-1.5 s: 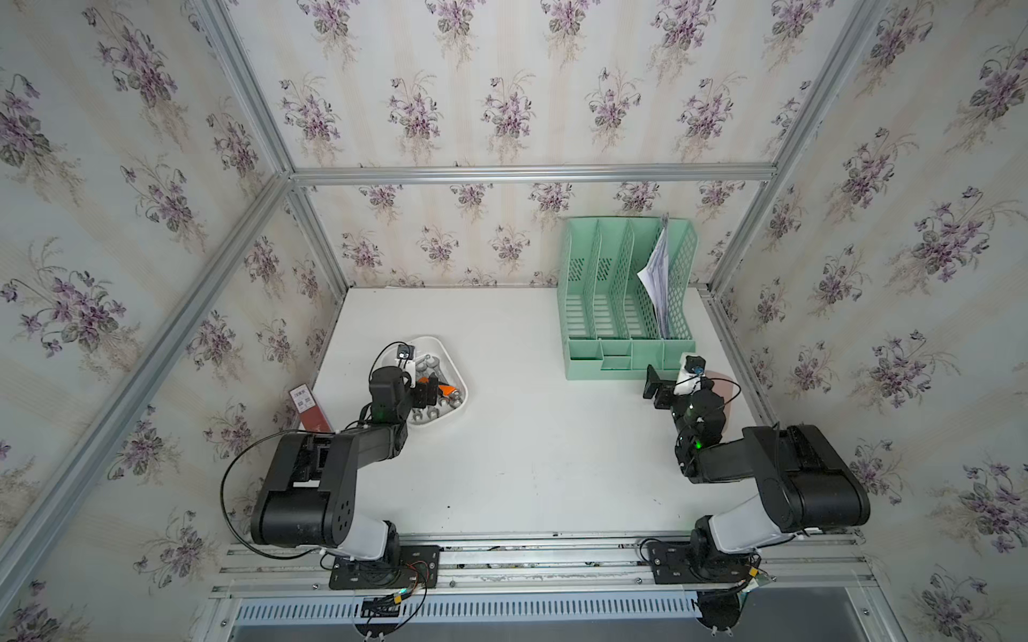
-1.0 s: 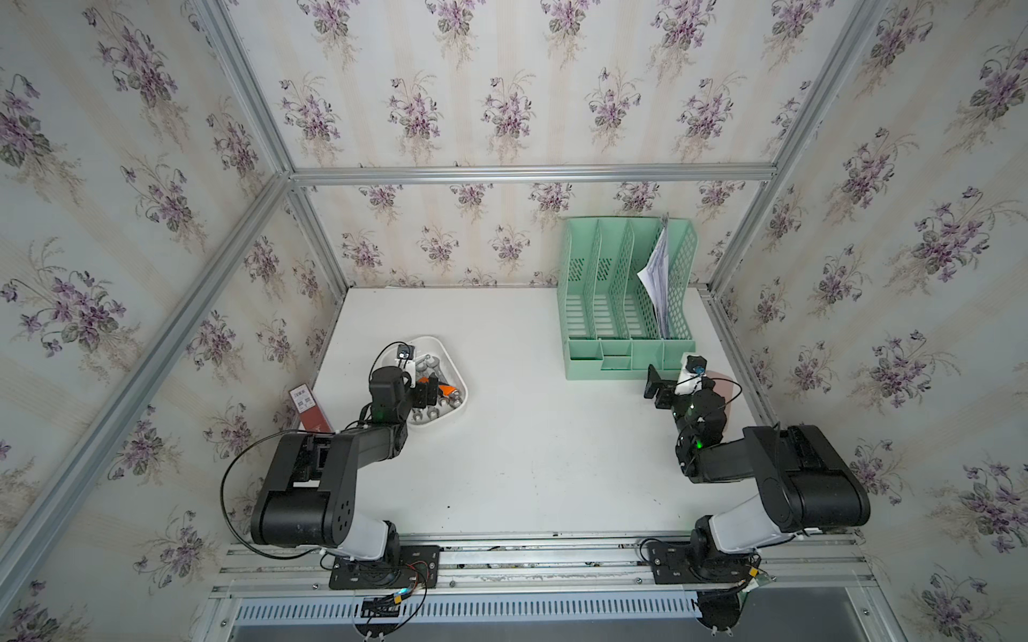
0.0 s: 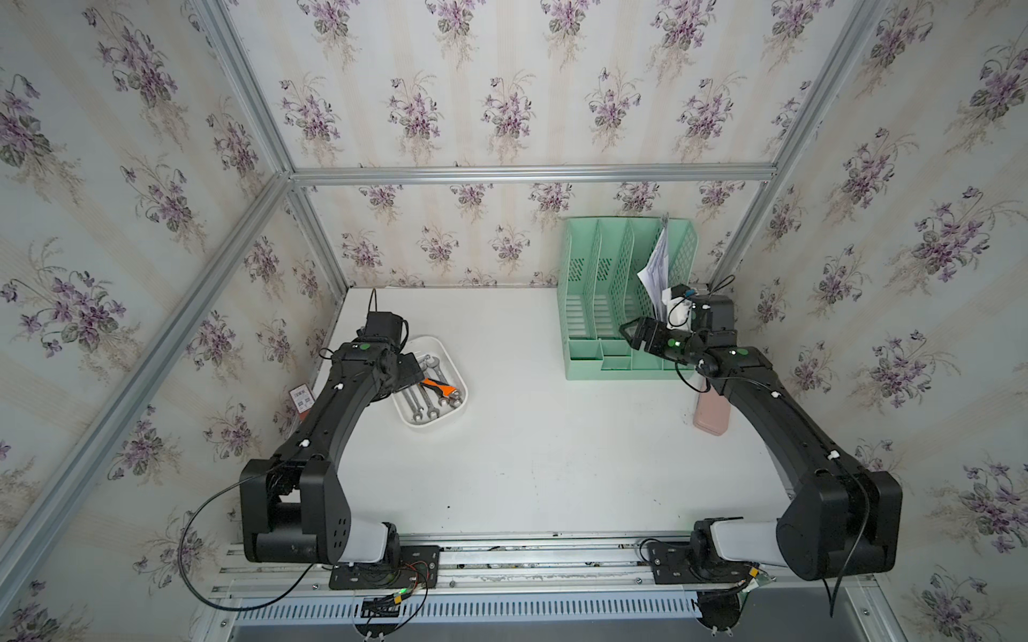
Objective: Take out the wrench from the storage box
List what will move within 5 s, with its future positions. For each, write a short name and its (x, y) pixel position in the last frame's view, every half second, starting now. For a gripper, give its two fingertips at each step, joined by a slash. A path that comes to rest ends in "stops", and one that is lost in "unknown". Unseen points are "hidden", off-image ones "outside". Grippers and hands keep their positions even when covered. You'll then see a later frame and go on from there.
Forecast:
white storage box: (429, 382) (440, 384) (452, 385) (475, 392) (513, 405) (526, 412) stops
orange-handled adjustable wrench: (434, 385) (445, 386) (457, 387) (480, 395) (519, 410) (533, 418) (533, 419) (533, 419) (533, 418) (533, 415) (537, 402)
medium silver open-end wrench: (424, 396) (436, 398) (447, 399) (469, 406) (506, 418) (521, 425) stops
medium silver open-end wrench: (434, 387) (445, 389) (457, 391) (480, 398) (519, 411) (533, 419) stops
large silver open-end wrench: (443, 382) (455, 385) (467, 388) (491, 395) (530, 410) (544, 418) stops
short silver open-end wrench: (411, 401) (422, 402) (433, 402) (455, 406) (492, 418) (505, 425) stops
tiny silver wrench: (418, 393) (428, 394) (439, 396) (461, 401) (498, 413) (512, 420) stops
robot's left gripper: (370, 395)/(409, 377) (391, 416)/(410, 408) (400, 412)/(406, 410) (441, 415)/(445, 414) (481, 425)/(485, 425) (485, 437)/(501, 437) (473, 416)/(498, 415) (461, 399)/(494, 397) (454, 393)/(489, 390) stops
robot's right gripper: (620, 329)/(647, 338) (570, 374)/(596, 377) (566, 379)/(591, 382) (566, 383)/(589, 387) (556, 392)/(578, 394) (526, 409)/(546, 407) (523, 417)/(544, 412) (523, 418)/(542, 411) (528, 421)/(538, 417) (529, 421)/(539, 417) (529, 406)/(539, 402)

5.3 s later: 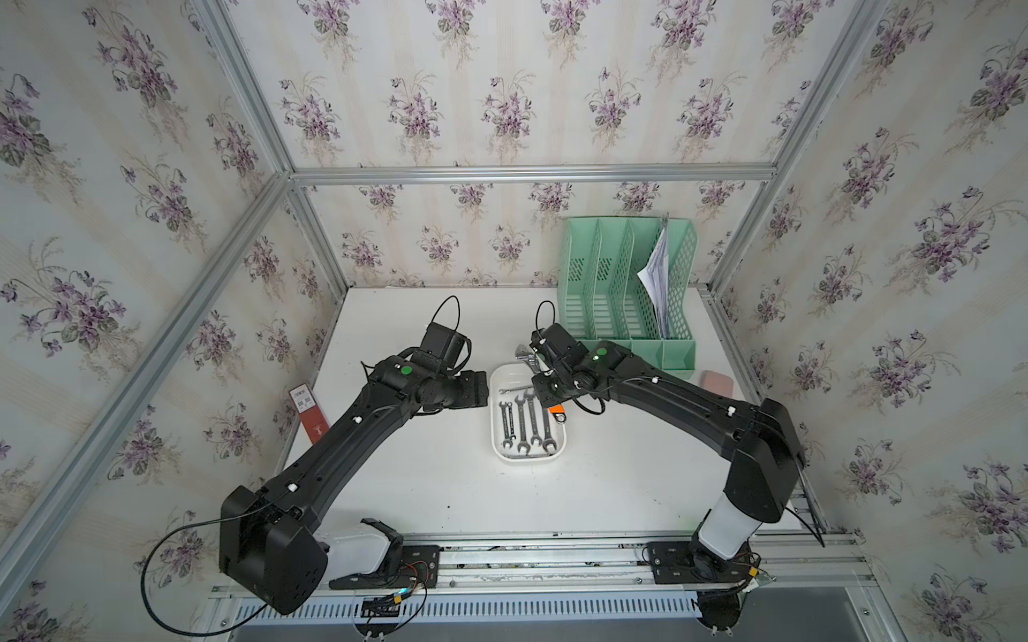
orange-handled adjustable wrench: (543, 384) (580, 411) (587, 420) stops
robot's left gripper: (450, 397)/(487, 393) (452, 396)/(488, 391) (453, 395)/(490, 390) (468, 394)/(503, 390) (475, 387)/(511, 383) (503, 393)/(538, 397) (511, 408)/(539, 413) (516, 412)/(531, 415) stops
robot's right gripper: (540, 391)/(551, 387) (583, 419)/(594, 418) (582, 428)/(593, 427) (582, 429)/(593, 428) (577, 427)/(594, 426) (582, 405)/(604, 404) stops

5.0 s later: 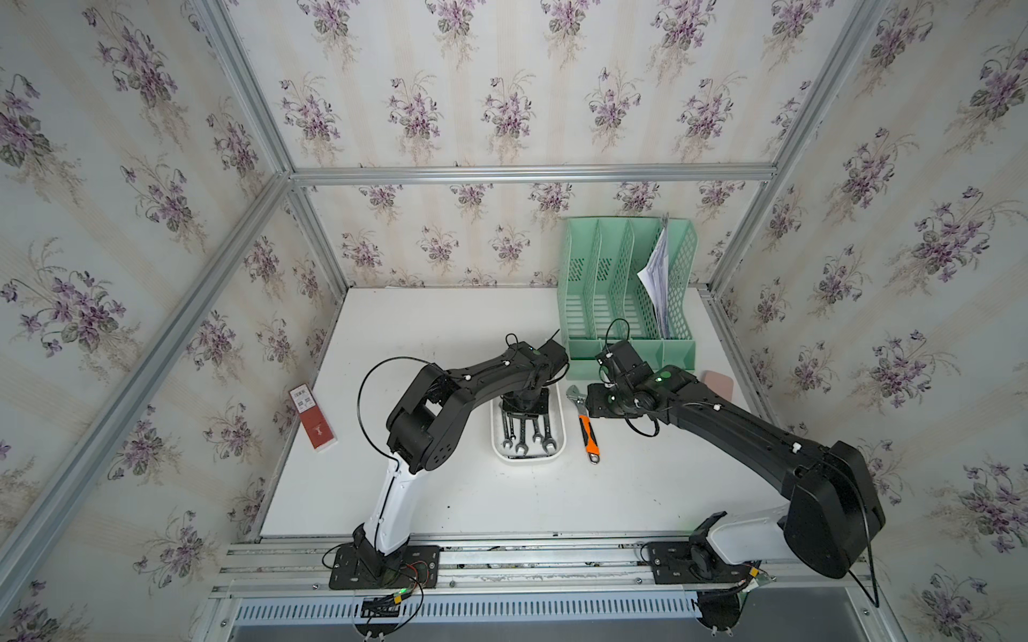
medium silver open-end wrench: (522, 425) (521, 422) (518, 417) (515, 412) (516, 417) (515, 419) (514, 419) (508, 399) (474, 406) (467, 415) (467, 419)
robot's left gripper: (520, 417)/(527, 418) (519, 411)/(525, 412) (518, 406)/(524, 406) (514, 394)/(520, 394) (512, 410)/(526, 412) (510, 422)/(518, 424) (513, 417)/(519, 418) (512, 392)/(517, 392) (465, 402)/(470, 402) (467, 414)/(473, 414) (454, 398)/(476, 397)
robot's right gripper: (587, 404)/(610, 404) (589, 405)/(611, 405) (589, 405)/(612, 406) (588, 406)/(610, 406) (588, 409)/(610, 409) (589, 410)/(611, 410) (589, 410)/(611, 411) (588, 408)/(610, 409) (576, 394)/(598, 395) (566, 394)/(588, 395) (540, 395)/(560, 395)

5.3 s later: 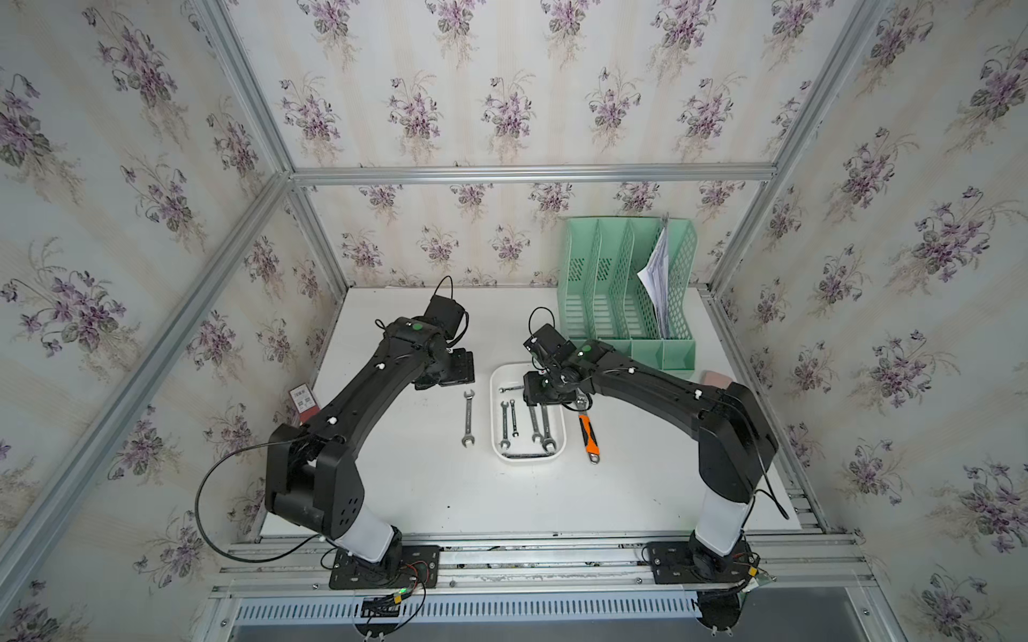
medium silver open-end wrench: (533, 419) (533, 419) (533, 419) (533, 419) (533, 416) (531, 407) (541, 394) (586, 406) (610, 427) stops
robot's right gripper: (525, 398)/(545, 397) (526, 411)/(543, 409) (527, 413)/(540, 411) (530, 415)/(537, 414) (531, 415)/(535, 414) (527, 405)/(531, 404) (535, 388)/(539, 388) (586, 400)/(590, 400) (607, 425)/(611, 425) stops

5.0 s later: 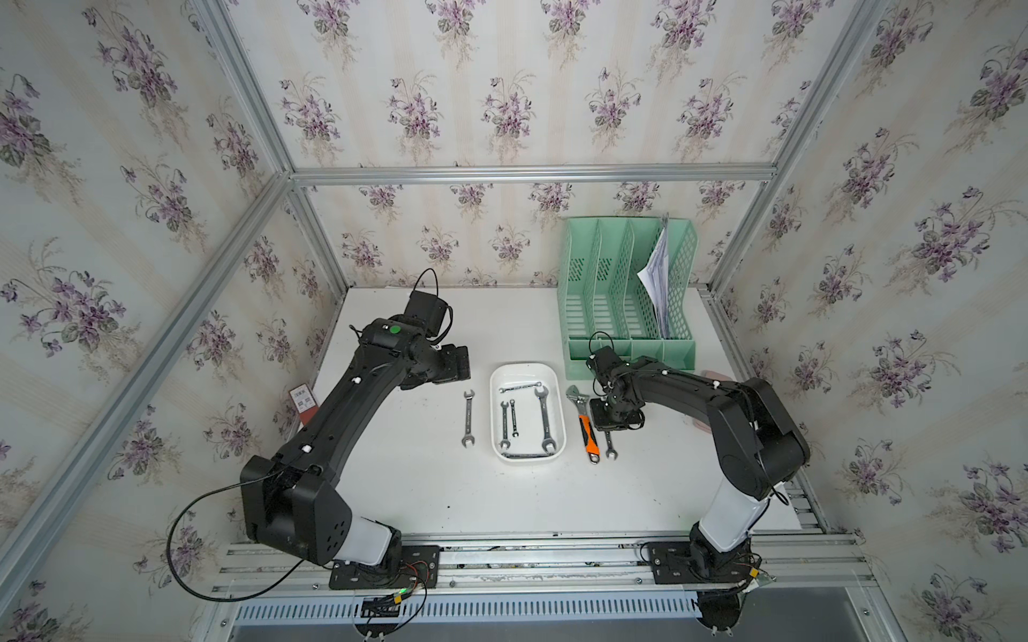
robot's left gripper: (425, 379)/(466, 371) (432, 369)/(473, 362) (492, 372)/(529, 376) (514, 396)/(542, 400) (533, 411)/(551, 413) (533, 414)/(551, 416) (533, 415)/(544, 417) (531, 416)/(546, 419) (535, 418)/(544, 420) (536, 416)/(541, 418) (536, 401)/(542, 402)
robot's right gripper: (604, 428)/(608, 428) (598, 410)/(617, 409) (607, 381)/(628, 381) (610, 388)/(631, 389) stops

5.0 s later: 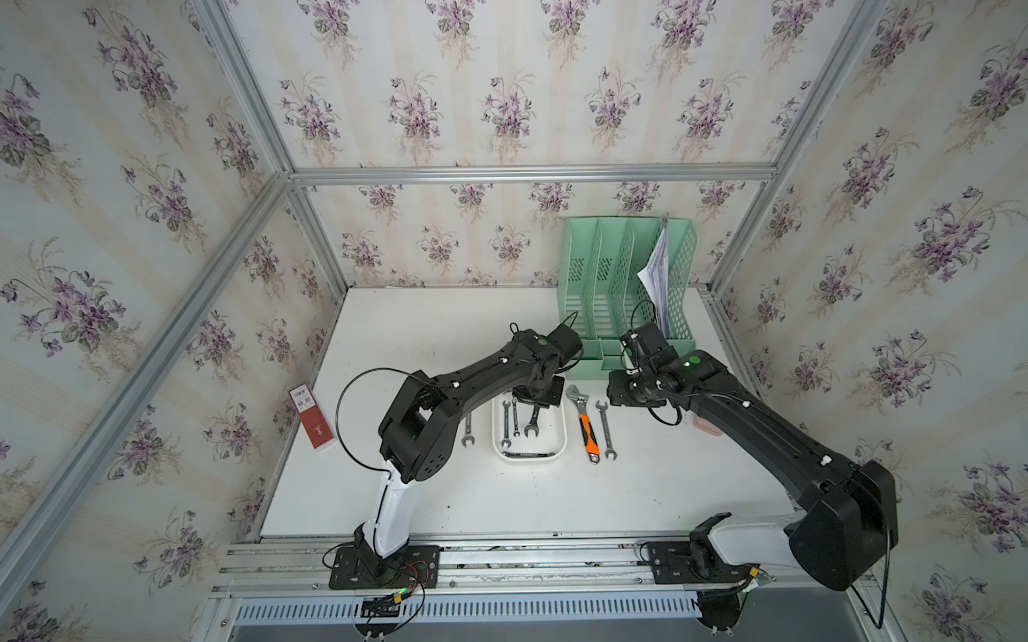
large silver open-end wrench: (537, 404) (503, 388) (480, 397) (480, 409) stops
robot's left gripper: (536, 401)/(542, 402) (503, 382)/(509, 382) (475, 398)/(481, 398) (478, 409)/(484, 409) (479, 413)/(484, 413) (477, 403)/(489, 403) (462, 380)/(486, 378) (436, 371)/(478, 367) (428, 372)/(471, 368) (424, 373)/(467, 369) (419, 376)/(461, 370)
robot's right gripper: (609, 392)/(631, 393) (607, 389)/(629, 390) (606, 389)/(628, 390) (606, 389)/(628, 390) (605, 390)/(627, 391) (602, 386)/(623, 388) (575, 379)/(595, 380) (531, 389)/(550, 389) (519, 408)/(536, 406) (516, 415)/(533, 412) (517, 418)/(530, 416)

